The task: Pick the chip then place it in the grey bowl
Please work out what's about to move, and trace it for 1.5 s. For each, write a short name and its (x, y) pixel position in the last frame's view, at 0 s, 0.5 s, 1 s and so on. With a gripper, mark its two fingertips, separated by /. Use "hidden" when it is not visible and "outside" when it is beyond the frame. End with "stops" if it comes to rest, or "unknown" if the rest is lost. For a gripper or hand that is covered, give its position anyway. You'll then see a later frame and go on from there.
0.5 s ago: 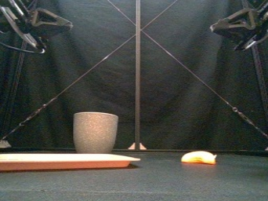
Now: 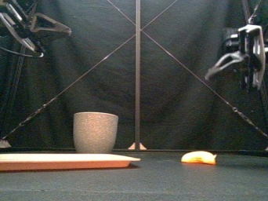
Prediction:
left gripper: (71, 31)/(70, 34) (69, 37)/(68, 40) stops
right gripper: (206, 78)/(208, 79) (223, 128)/(217, 118) (223, 151)/(204, 134) (222, 160)/(202, 145)

